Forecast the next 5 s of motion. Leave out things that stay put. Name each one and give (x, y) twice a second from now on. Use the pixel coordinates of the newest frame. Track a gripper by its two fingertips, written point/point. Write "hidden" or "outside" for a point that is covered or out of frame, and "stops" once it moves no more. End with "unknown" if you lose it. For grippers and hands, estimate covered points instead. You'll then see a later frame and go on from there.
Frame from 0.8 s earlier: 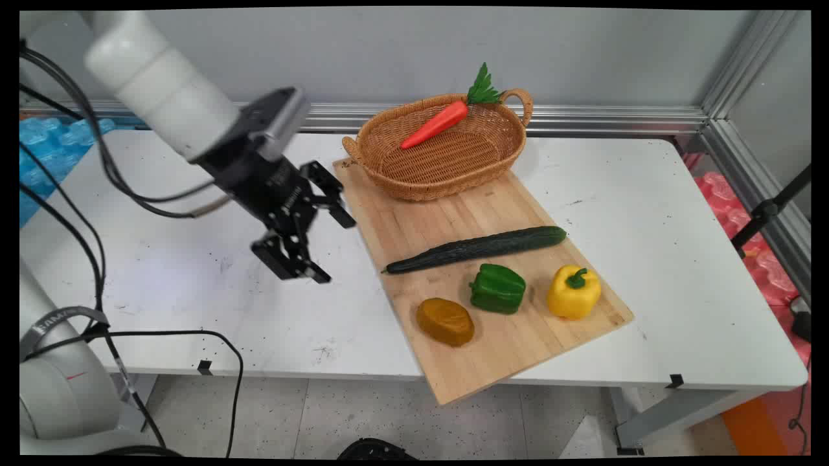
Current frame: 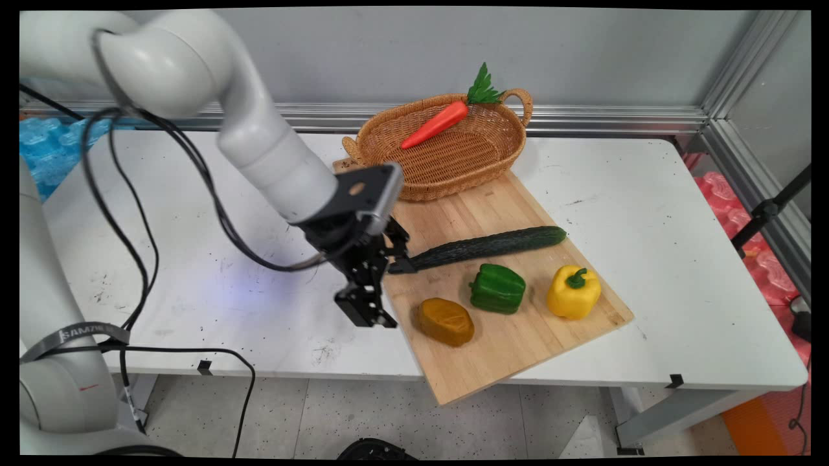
brown potato: (444, 321) (444, 321) (444, 320) (441, 314) (432, 285) (422, 218) (417, 173) (416, 144) (414, 115) (407, 138) (403, 151)
black robot gripper: (392, 325)/(412, 269) (420, 341)/(439, 287) (436, 344)/(453, 301) (435, 336)/(446, 294) (426, 307)/(432, 265) (416, 239)/(417, 201) (416, 193)/(412, 159) (420, 161)/(413, 132) (424, 129)/(413, 106) (416, 150)/(407, 129) (412, 163)/(403, 142)

